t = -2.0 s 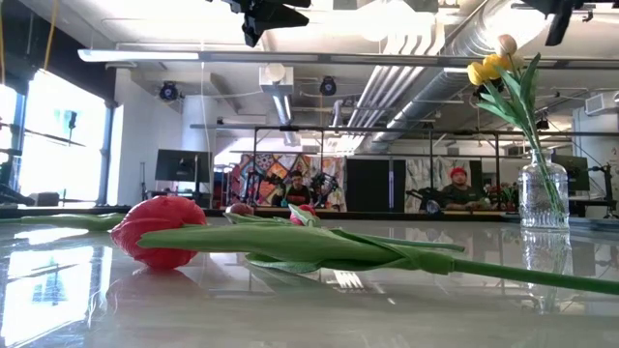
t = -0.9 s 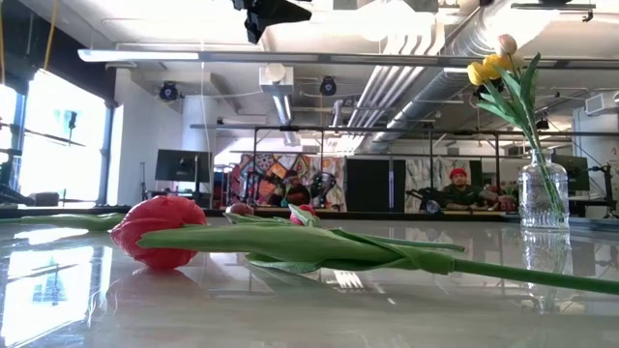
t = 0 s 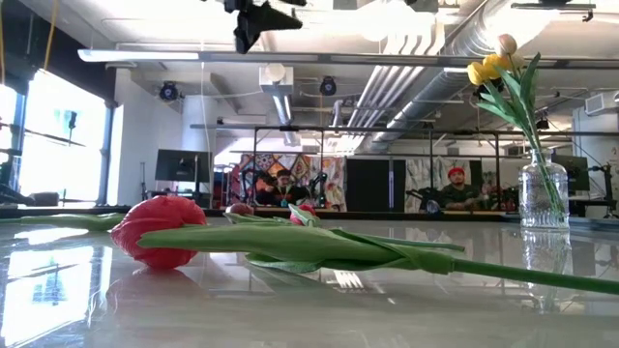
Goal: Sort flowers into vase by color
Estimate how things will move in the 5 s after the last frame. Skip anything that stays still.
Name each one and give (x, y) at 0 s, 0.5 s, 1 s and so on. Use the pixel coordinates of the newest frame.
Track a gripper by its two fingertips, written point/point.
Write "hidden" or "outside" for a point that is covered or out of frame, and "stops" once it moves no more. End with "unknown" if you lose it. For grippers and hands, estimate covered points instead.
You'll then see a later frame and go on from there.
robot's left gripper: (303, 25)/(306, 6) (241, 72)/(245, 59) (221, 77)/(223, 67) (208, 82)/(206, 73) (185, 78)/(185, 70) (164, 58)/(165, 51) (168, 61)/(169, 56) (182, 63)/(185, 56) (300, 156)/(310, 150) (311, 210)/(337, 200) (297, 232)/(323, 227)
robot's right gripper: outside outside (353, 50)/(365, 63) (346, 89)/(367, 105) (318, 150)/(339, 162) (299, 199)/(318, 209) (298, 198)/(316, 207) (306, 158)/(323, 168) (396, 64)/(412, 75) (415, 66)/(430, 76) (422, 66)/(438, 75)

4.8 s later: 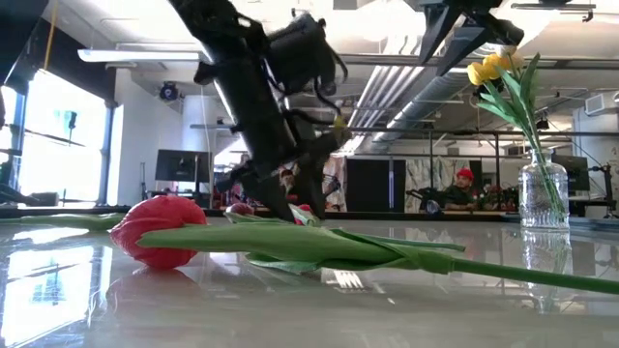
red tulip with green stem: (303, 217) (299, 223) (290, 153) (281, 82) (273, 12) (270, 5) hidden (355, 27) (384, 27) (417, 30) (427, 32)
robot's left gripper: (295, 223)/(320, 217) (298, 234)/(310, 233) (316, 199)/(316, 199) (334, 87)/(334, 87) outside outside outside outside outside outside outside
robot's right gripper: (421, 67)/(437, 76) (420, 65)/(436, 74) (409, 53)/(424, 65) outside/(393, 5) outside outside outside outside outside outside outside

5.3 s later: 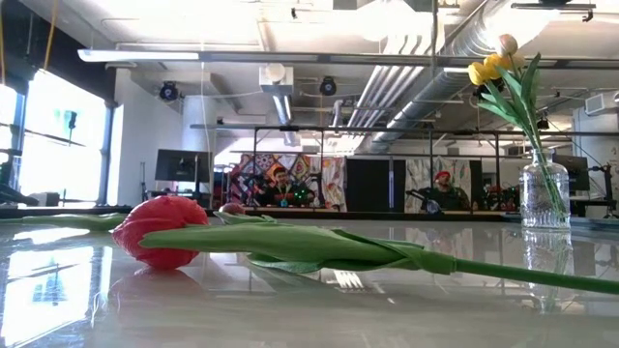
red tulip with green stem: (434, 29) (515, 32) (571, 43) hidden hidden hidden hidden hidden hidden hidden hidden

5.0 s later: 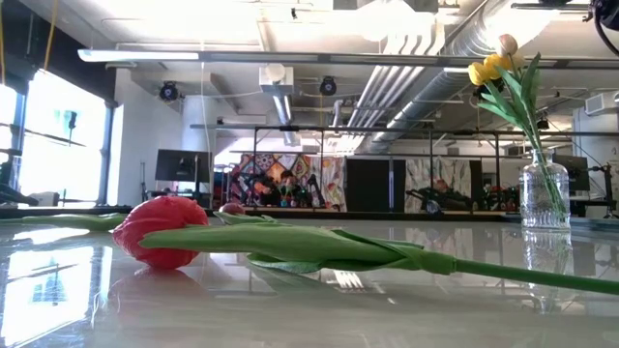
robot's left gripper: outside outside outside outside outside outside outside (218, 71)/(219, 35) (238, 111)/(238, 73) (274, 176)/(255, 140) (275, 260)/(247, 263)
robot's right gripper: outside outside outside outside outside outside (330, 4)/(340, 22) (354, 6)/(365, 23) (417, 7)/(427, 23) outside outside

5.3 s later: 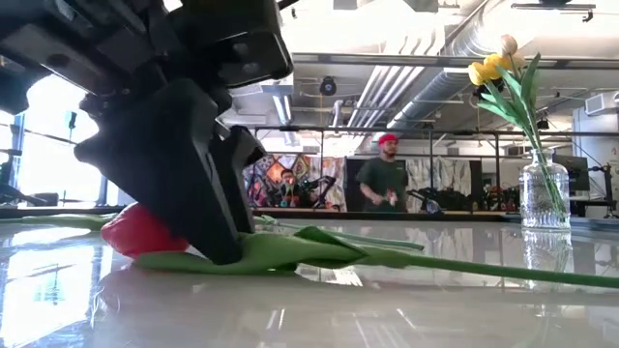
red tulip with green stem: (285, 250) (277, 186) hidden hidden hidden hidden hidden hidden hidden hidden hidden
robot's left gripper: (241, 263)/(226, 265) (181, 193)/(180, 193) (192, 21)/(192, 21) outside outside outside outside outside outside outside outside
robot's right gripper: outside outside outside outside (377, 0)/(381, 20) outside/(374, 3) outside outside outside outside outside

